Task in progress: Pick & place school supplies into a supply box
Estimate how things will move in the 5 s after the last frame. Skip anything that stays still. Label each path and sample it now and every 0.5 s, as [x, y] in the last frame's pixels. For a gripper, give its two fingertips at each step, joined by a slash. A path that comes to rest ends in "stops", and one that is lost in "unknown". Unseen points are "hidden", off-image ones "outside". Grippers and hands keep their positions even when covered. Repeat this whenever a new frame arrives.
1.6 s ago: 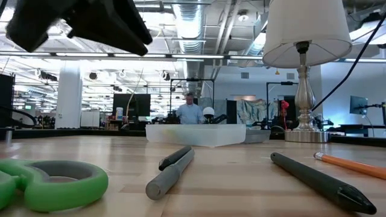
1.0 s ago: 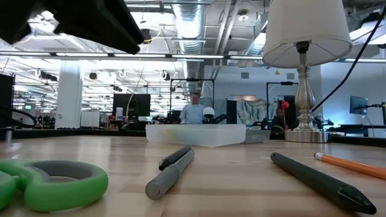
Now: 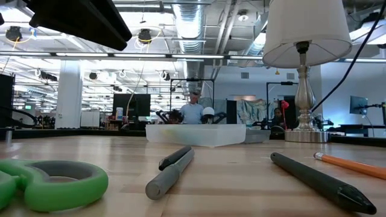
pink pen: hidden hidden [351, 116] [272, 91] [221, 92] [208, 97] [206, 102] hidden hidden hidden hidden
robot's left gripper: [128, 37]/[123, 45] [128, 37]/[123, 45] [117, 36]/[111, 44] [96, 29]/[88, 35] [78, 19]/[68, 24] [78, 19]/[68, 25] [78, 19]/[68, 25] [78, 20]/[68, 25] [51, 66]/[33, 75] [11, 100]/outside [47, 114]/outside
robot's right gripper: outside outside [352, 120]/[350, 119] [253, 88]/[253, 88] [210, 92]/[210, 91] [204, 95]/[205, 95] [200, 93]/[202, 93] [195, 92]/[202, 92] [207, 87]/[207, 84] [252, 72]/[242, 71] [300, 59]/[282, 61]

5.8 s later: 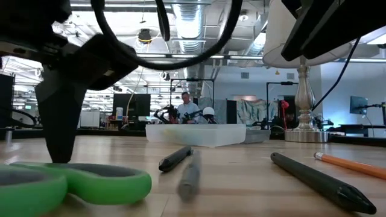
green-handled scissors: [55, 184] [48, 189] [53, 189] [63, 187] [62, 173] [79, 127] [139, 110] [179, 103] [205, 106] [204, 115] [204, 121]
gray capped pen: [191, 176] [215, 177] stops
robot's left gripper: [44, 183]/outside [40, 188]/outside [44, 188]/outside [44, 188]/outside [47, 170]/[0, 178] [72, 128]/[43, 133] [133, 102]/[122, 111] [170, 95]/[165, 103] [198, 100]/[194, 107] [198, 107]/[194, 114] [197, 110]/[193, 117]
robot's right gripper: [304, 57]/[287, 59] [304, 57]/[286, 59] [303, 56]/[286, 58] [305, 57]/[288, 59] [305, 58]/[288, 60] [306, 60]/[289, 61] [306, 60]/[289, 61] [306, 61]/[289, 62] [321, 94]/[304, 92] [346, 87]/[324, 85] [341, 88]/[320, 86]

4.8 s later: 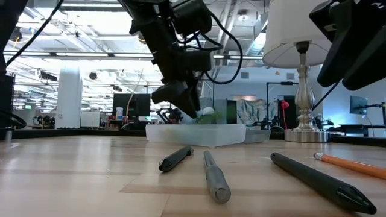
orange pencil: [357, 167] [357, 167] [357, 167] [357, 167] [357, 166] [353, 163] [349, 160] [342, 156] [338, 154] stops
robot's left gripper: [198, 110]/[195, 116] [190, 100]/[186, 108] [173, 59]/[165, 65] [146, 21]/[133, 26] outside outside outside outside [134, 3]/[121, 5] [137, 6]/[124, 9] [141, 10]/[130, 13]
robot's right gripper: [341, 88]/[320, 85] [342, 92]/[322, 89] [339, 108]/[332, 110] [318, 118]/[320, 122] [331, 161]/[333, 161] [361, 174]/[361, 172] [348, 172]/[347, 170] [298, 159]/[298, 157] [325, 156]/[322, 151] [337, 157]/[334, 152] [341, 158]/[338, 153]

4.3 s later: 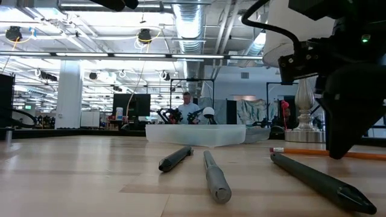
orange pencil: [339, 154] [338, 154] [338, 154] [335, 154] [331, 149] [306, 128] [247, 101] [205, 103] [196, 120] hidden hidden
robot's left gripper: [137, 6]/[124, 9] [138, 7]/[127, 11] [139, 12]/[126, 14] [137, 15]/[124, 18] [128, 27]/[116, 31] [101, 38]/[86, 43] [81, 53]/[67, 61] [67, 71]/[55, 80] [69, 69]/[58, 78] [73, 65]/[62, 75] [111, 55]/[103, 62]
robot's right gripper: [338, 158]/[334, 153] [340, 157]/[337, 152] [335, 158]/[333, 155] [331, 156]/[330, 156] [328, 155]/[328, 155] [303, 130]/[303, 130] [232, 94]/[232, 94] [197, 96]/[197, 96] [193, 120]/[194, 120] [192, 122]/[196, 123] [201, 75]/[204, 77]

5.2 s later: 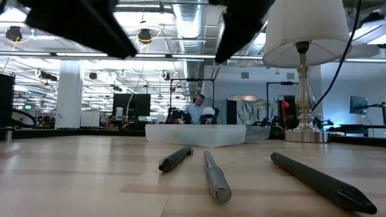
black click pen: [176, 158] [176, 158] [176, 158] [176, 158] [152, 154] [136, 151] [136, 151] [137, 151] [141, 151] [141, 151] [138, 151]
gray capped pen: [215, 177] [215, 177] [215, 177] [216, 177] [198, 176] [186, 175] stops
robot's left gripper: [136, 54]/[127, 57] [179, 80]/[170, 81] [201, 116]/[192, 122] [209, 134]/[201, 142] [191, 165]/[178, 175] [170, 119]/[160, 126] [158, 137]/[155, 143] [155, 158]/[153, 164] [140, 168]/[137, 171] [130, 169]/[126, 172] [125, 172]/[121, 173]
robot's right gripper: [217, 62]/[218, 63] [260, 41]/[259, 40] [310, 27]/[307, 27] [333, 56]/[328, 55] [332, 62]/[327, 60] [332, 62]/[327, 60] [326, 54]/[322, 53] stops

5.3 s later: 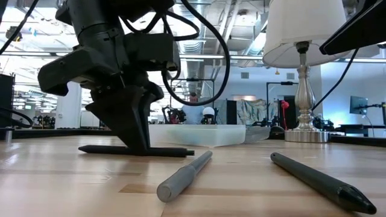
black click pen: [136, 151] [151, 131] [180, 100] [187, 110] hidden hidden hidden hidden hidden hidden hidden
black stylus pen: [323, 183] [323, 183] [323, 183] [323, 183] [323, 183] [323, 183] [323, 183] [323, 183] [323, 183] [326, 183] [337, 181]
robot's left gripper: [130, 167]/[128, 168] [150, 123]/[148, 125] [184, 100]/[183, 102] [192, 112]/[191, 113] [197, 110]/[195, 114] [191, 104]/[188, 110] [168, 85]/[163, 92] [130, 29]/[125, 35] [110, 10]/[105, 15] stops
robot's right gripper: [326, 52]/[322, 52] [326, 52]/[322, 52] [326, 52]/[322, 52] [327, 52]/[322, 52] [327, 52]/[322, 52] [320, 53]/[317, 53] [291, 76]/[288, 75] [262, 109]/[265, 111] [263, 134]/[260, 131] [304, 172]/[287, 163] outside/[356, 177]

